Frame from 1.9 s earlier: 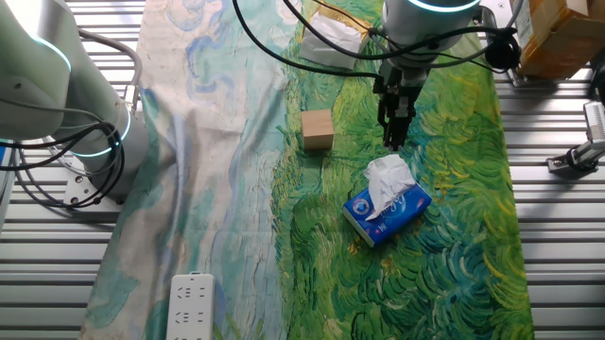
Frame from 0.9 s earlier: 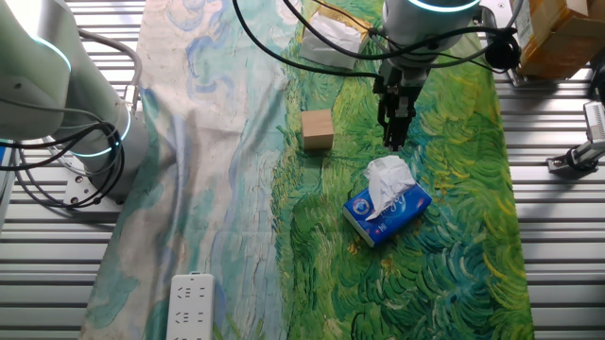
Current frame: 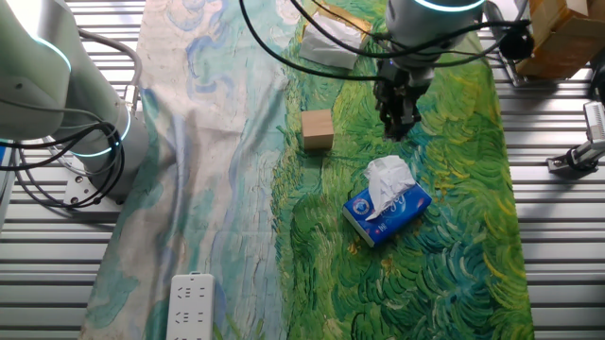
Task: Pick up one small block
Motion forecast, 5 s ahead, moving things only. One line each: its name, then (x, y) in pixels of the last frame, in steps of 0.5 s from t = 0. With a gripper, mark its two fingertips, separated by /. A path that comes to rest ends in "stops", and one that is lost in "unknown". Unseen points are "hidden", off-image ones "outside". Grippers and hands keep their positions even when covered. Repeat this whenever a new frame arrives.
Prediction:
gripper: (381, 108)/(389, 136) (383, 120)/(385, 124) (384, 122)/(384, 122) (385, 122)/(385, 122) (385, 121)/(385, 121) (392, 117)/(392, 117) (407, 106)/(407, 106) (399, 103)/(399, 103) stops

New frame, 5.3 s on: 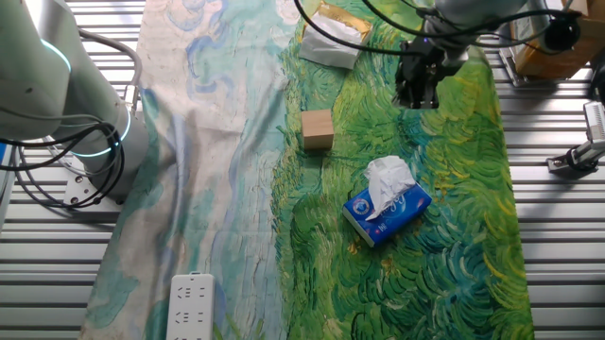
gripper: (398, 103)/(398, 103) (397, 103)/(397, 103) (398, 103)/(398, 103) (398, 103)/(398, 103) (395, 102)/(395, 103) (356, 98)/(358, 111) (325, 98)/(328, 125) (324, 107)/(326, 133) stops

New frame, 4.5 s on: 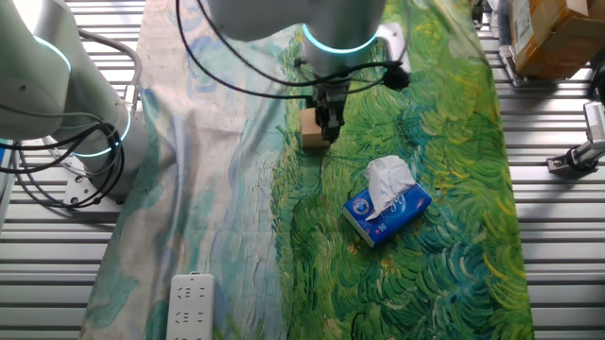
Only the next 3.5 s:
small wooden block: (316, 127) (316, 127) (317, 126) (318, 125) (319, 112) (323, 83) (336, 55) (338, 34)
gripper: (323, 108)/(327, 134) (324, 109)/(328, 136) (322, 104)/(327, 139) (323, 109)/(326, 137) (326, 104)/(330, 129) (328, 72)/(333, 98) (345, 36)/(352, 65) (354, 10)/(361, 40)

